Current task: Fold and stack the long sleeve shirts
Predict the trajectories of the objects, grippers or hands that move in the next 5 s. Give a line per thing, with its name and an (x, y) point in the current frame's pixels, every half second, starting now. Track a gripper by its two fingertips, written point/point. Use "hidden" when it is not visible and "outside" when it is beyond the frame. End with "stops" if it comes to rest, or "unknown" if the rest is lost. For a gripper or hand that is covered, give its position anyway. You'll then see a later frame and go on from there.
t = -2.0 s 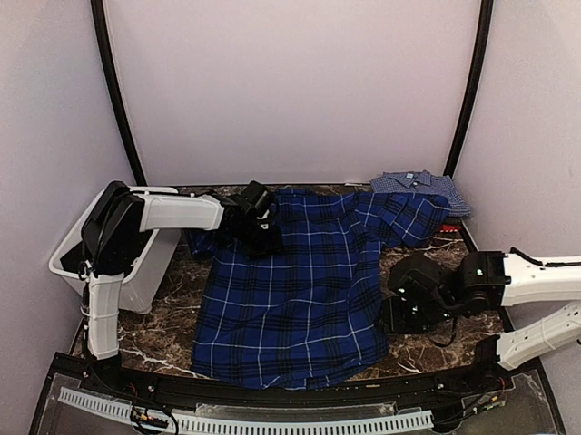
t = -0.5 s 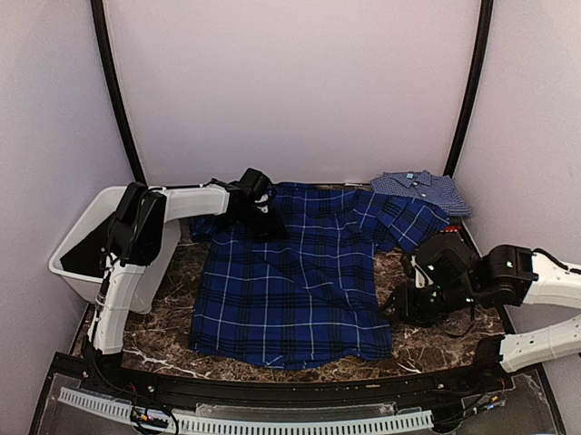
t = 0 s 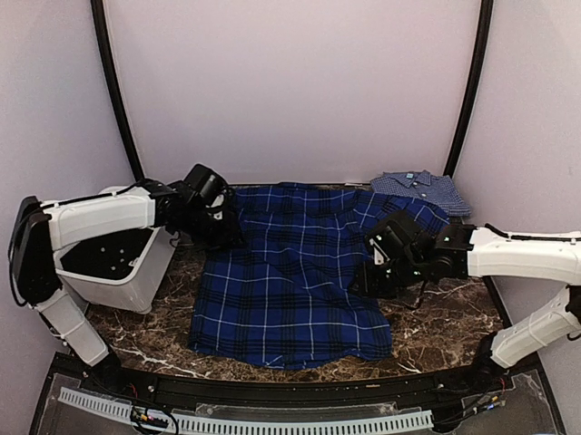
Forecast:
robot's left gripper: (230, 250)/(245, 246) (188, 317)/(205, 313) (184, 336)/(197, 334) (190, 345)/(191, 345) (176, 355)/(185, 355) (204, 302)/(220, 300) (226, 304)/(239, 303) (218, 309)/(231, 308) (215, 309)/(229, 309) (227, 273)/(245, 271) (240, 250)/(261, 246)
robot's right gripper: (349, 288)/(363, 290) (340, 248)/(351, 250) (341, 251)/(350, 253) (346, 243)/(355, 244) (350, 250)/(363, 251) (340, 274)/(353, 274) (355, 343)/(367, 343) (359, 356)/(371, 357) (373, 348)/(389, 350) (398, 262)/(424, 275) (406, 227)/(429, 243)

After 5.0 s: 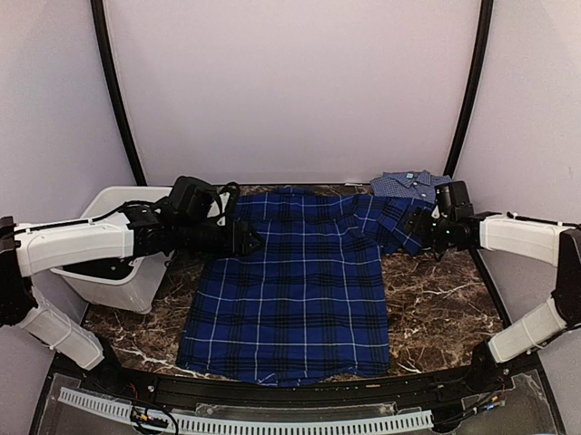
robot's left gripper: (242, 247)/(264, 243) (247, 232)/(269, 227) (245, 227)/(266, 222) (251, 228)/(270, 223) (260, 231)/(279, 224) (259, 231)/(278, 224) (259, 231)/(278, 224) (259, 231)/(278, 224) (260, 229)/(279, 222) (268, 233)/(286, 226) (274, 232)/(292, 225)
robot's right gripper: (403, 224)/(425, 238) (373, 203)/(397, 210) (379, 220)/(404, 222) (400, 222)/(404, 222) (387, 210)/(399, 212) (390, 214)/(404, 217) (401, 216)/(401, 216) (400, 210)/(400, 210) (389, 206)/(389, 206) (320, 205)/(320, 205) (285, 214)/(285, 214)

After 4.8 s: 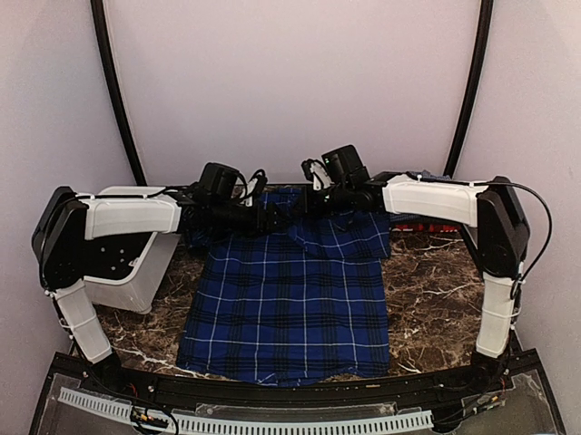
blue plaid long sleeve shirt: (288, 285) (288, 285) (287, 285) (286, 284) (286, 284) (285, 283) (285, 282) (277, 272) (262, 272) (257, 274) (255, 275)
robot's left gripper: (275, 231)/(292, 224) (275, 230)/(290, 225) (278, 222)/(279, 222) (273, 204)/(274, 204) (269, 197)/(270, 197) (265, 187)/(265, 187) (264, 178)/(265, 178) (245, 150)/(245, 150) (206, 149)/(206, 149) (194, 146)/(195, 146) (195, 142)/(196, 142)
robot's right gripper: (290, 212)/(290, 212) (280, 213)/(280, 213) (278, 216)/(289, 219) (323, 252)/(338, 255) (359, 334)/(373, 335) (382, 359)/(392, 361) (384, 362)/(384, 362) (349, 342)/(349, 342) (320, 357)/(320, 357) (292, 347)/(292, 347) (285, 344)/(285, 344)

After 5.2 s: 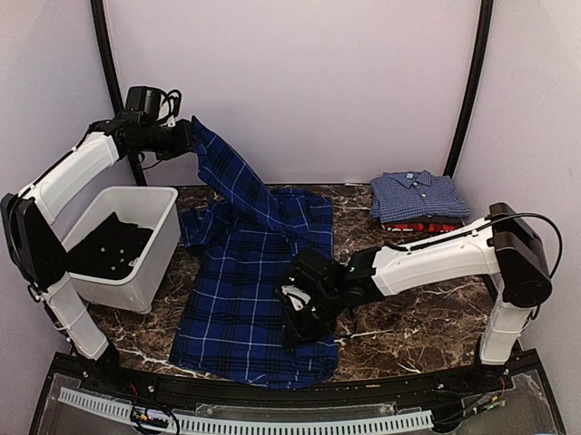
robot's left gripper: (197, 143)/(198, 143) (197, 132)/(198, 132) (188, 141)/(189, 141) (193, 161)/(193, 161) (193, 162)/(193, 161) (193, 163)/(194, 163) (194, 167)/(195, 166) (198, 154)/(198, 154) (197, 145)/(198, 145) (195, 142)/(196, 141) (198, 152)/(198, 152)
robot's right gripper: (284, 347)/(284, 347) (281, 348)/(281, 348) (273, 349)/(273, 349) (264, 345)/(280, 343) (312, 358)/(325, 352) (322, 365)/(331, 359) (324, 371)/(324, 371) (323, 377)/(333, 370) (302, 297)/(305, 296) (293, 284)/(293, 284) (292, 289)/(293, 289)

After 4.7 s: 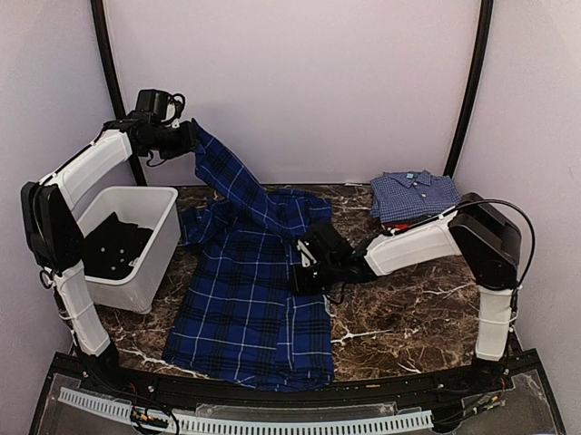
blue plaid long sleeve shirt: (251, 276) (251, 279) (252, 282) (253, 285) (254, 288) stops
robot's left gripper: (196, 144)/(196, 144) (199, 152)/(199, 152) (204, 154)/(205, 154) (229, 173)/(230, 173) (250, 226)/(250, 226) (274, 249)/(275, 249) (292, 302)/(292, 302) (294, 328)/(297, 330) (291, 328)/(303, 337) (282, 307)/(294, 311) (243, 301)/(258, 301)
robot's right gripper: (287, 288)/(287, 288) (296, 277)/(296, 277) (306, 308)/(306, 308) (299, 287)/(299, 287) (307, 258)/(307, 258) (318, 244)/(319, 244) (337, 224)/(339, 225) (342, 232)/(344, 233) (335, 240)/(338, 240) (311, 264)/(314, 264) (308, 289)/(310, 290)

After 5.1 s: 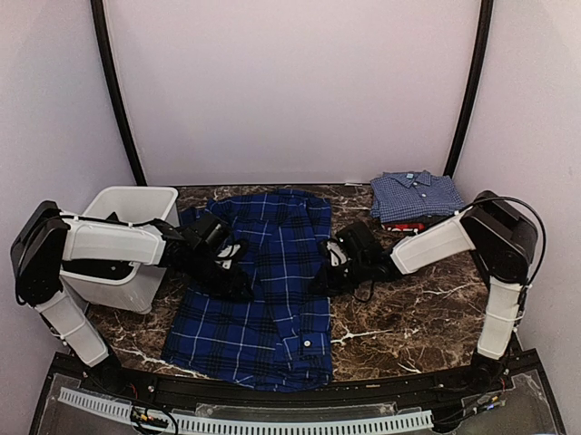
blue plaid long sleeve shirt: (254, 291) (254, 291) (257, 290) (286, 286) (294, 293) (293, 296) (292, 296) (292, 296) (298, 288) stops
robot's left gripper: (239, 299)/(254, 299) (232, 295)/(247, 295) (225, 300)/(240, 300) (261, 303)/(276, 303) (264, 313)/(278, 313) (259, 315)/(274, 315) (257, 316)/(272, 316) (256, 317)/(271, 317) (264, 313)/(279, 313) (247, 260)/(263, 257) (221, 228)/(237, 222)
robot's right gripper: (309, 289)/(311, 289) (281, 246)/(283, 247) (287, 266)/(289, 266) (313, 256)/(315, 257) (329, 264)/(332, 264) (312, 226)/(314, 227) (315, 221)/(317, 222) (321, 217)/(322, 218) (331, 210)/(332, 211) (324, 195)/(334, 201) (324, 170)/(340, 178)

